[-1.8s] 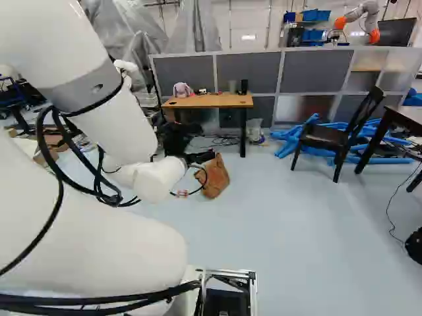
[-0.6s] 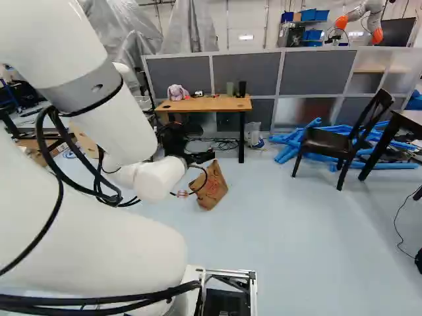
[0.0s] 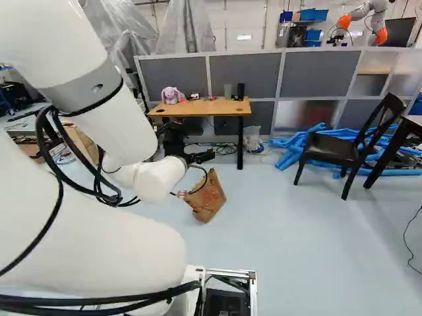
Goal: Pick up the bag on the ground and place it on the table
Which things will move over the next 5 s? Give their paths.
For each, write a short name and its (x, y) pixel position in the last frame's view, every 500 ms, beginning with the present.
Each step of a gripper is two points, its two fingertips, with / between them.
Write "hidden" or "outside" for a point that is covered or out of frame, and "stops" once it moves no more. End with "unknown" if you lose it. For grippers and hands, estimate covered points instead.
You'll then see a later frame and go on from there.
brown paper bag: (205, 196) (202, 208) (201, 218) (201, 221) stops
black gripper with orange fingertips: (212, 150)/(170, 145) (212, 150)/(170, 145) (212, 150)/(170, 145) (212, 148)/(170, 143) (211, 148)/(170, 142) (209, 152)/(170, 146) (206, 163)/(168, 157) (201, 176)/(166, 172) (198, 183)/(163, 181) (198, 184)/(163, 182) (198, 187)/(164, 185)

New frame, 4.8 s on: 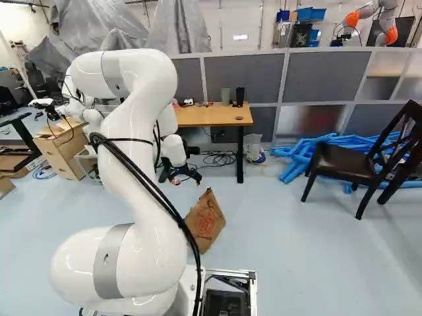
black gripper with orange fingertips: (198, 185)/(164, 183) (198, 190)/(166, 188) (199, 195)/(168, 193) (199, 200)/(170, 198) (199, 204)/(171, 202) (200, 208)/(173, 206) (201, 211)/(174, 210) (202, 215)/(176, 213) (202, 219)/(177, 217) (202, 222)/(179, 220) (198, 224)/(185, 223)

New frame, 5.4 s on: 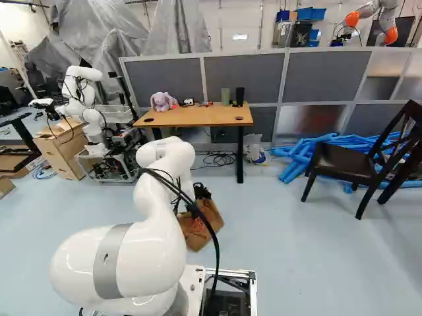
brown paper bag: (199, 221) (196, 218) (194, 214) (193, 211) (192, 207) (192, 203) (191, 200) (190, 196) (189, 193) (187, 189) (186, 185)
black gripper with orange fingertips: (194, 225)/(191, 224) (194, 222)/(190, 221) (194, 218)/(190, 217) (193, 213)/(189, 213) (193, 210)/(189, 209) (193, 206)/(189, 205) (192, 202)/(188, 201) (191, 198)/(187, 197) (190, 194)/(186, 194) (189, 190)/(185, 190) (188, 186)/(184, 185)

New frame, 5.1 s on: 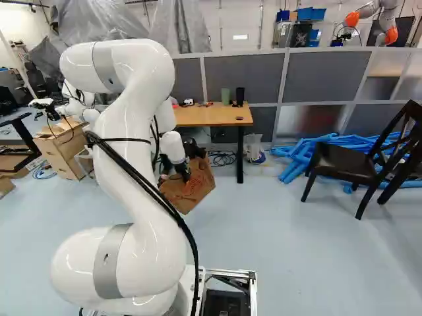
brown paper bag: (186, 184) (184, 179) (183, 176) (181, 172) (180, 169) (179, 165) (178, 161) (176, 156) (176, 151) (174, 145) (171, 139)
black gripper with orange fingertips: (188, 185)/(184, 184) (187, 181)/(183, 181) (186, 177)/(182, 176) (185, 173)/(181, 172) (184, 169)/(180, 169) (182, 165)/(178, 164) (181, 160)/(177, 159) (180, 155)/(176, 154) (178, 149)/(174, 149) (177, 143)/(173, 142) (175, 137)/(171, 136)

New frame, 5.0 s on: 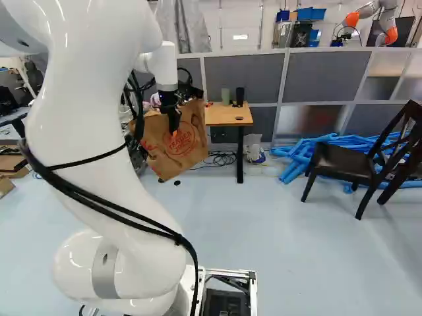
brown paper bag: (171, 139) (169, 132) (168, 128) (167, 124) (167, 120) stops
black gripper with orange fingertips: (175, 137)/(171, 136) (173, 131)/(169, 130) (172, 127)/(169, 126) (172, 122)/(168, 121) (171, 118)/(167, 118) stops

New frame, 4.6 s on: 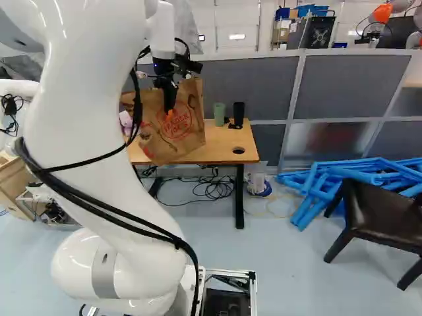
brown paper bag: (167, 120) (167, 120) (167, 120) (168, 123) (169, 131) (171, 136) (172, 139) (171, 140) (169, 142) stops
black gripper with orange fingertips: (171, 118)/(167, 117) (171, 118)/(167, 117) (171, 117)/(167, 117) (172, 120)/(168, 119) (174, 126)/(170, 126) (176, 132)/(172, 131) (181, 134)/(172, 133) (186, 131)/(160, 126) (186, 124)/(157, 116) (185, 116)/(157, 107) (182, 109)/(155, 100)

